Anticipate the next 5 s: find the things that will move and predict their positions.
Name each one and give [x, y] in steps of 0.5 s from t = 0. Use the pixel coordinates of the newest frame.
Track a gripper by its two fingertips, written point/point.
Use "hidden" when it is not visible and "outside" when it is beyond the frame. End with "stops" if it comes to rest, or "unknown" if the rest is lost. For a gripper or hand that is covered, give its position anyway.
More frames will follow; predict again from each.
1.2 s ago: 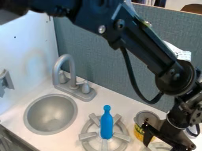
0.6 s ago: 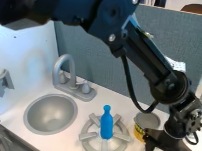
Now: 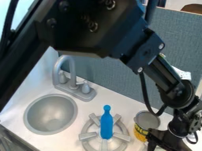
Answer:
yellow toy lemon: hidden hidden hidden hidden hidden [91, 148] [76, 146] [65, 144] [63, 143] [60, 142] [58, 141]
black robot gripper: outside outside outside outside outside [80, 150]/[100, 150] [65, 150]/[84, 150] [56, 150]/[73, 150] [60, 145]/[79, 146] [66, 138]/[87, 141] [72, 132]/[96, 135]

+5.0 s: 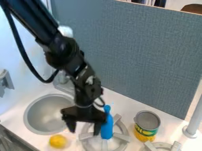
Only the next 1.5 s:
yellow toy lemon: [58, 141] [57, 144] [57, 146] [56, 148]
black robot gripper: [72, 132]/[96, 135] [79, 125]/[102, 129] [85, 119]/[108, 124] [91, 113]/[113, 119]

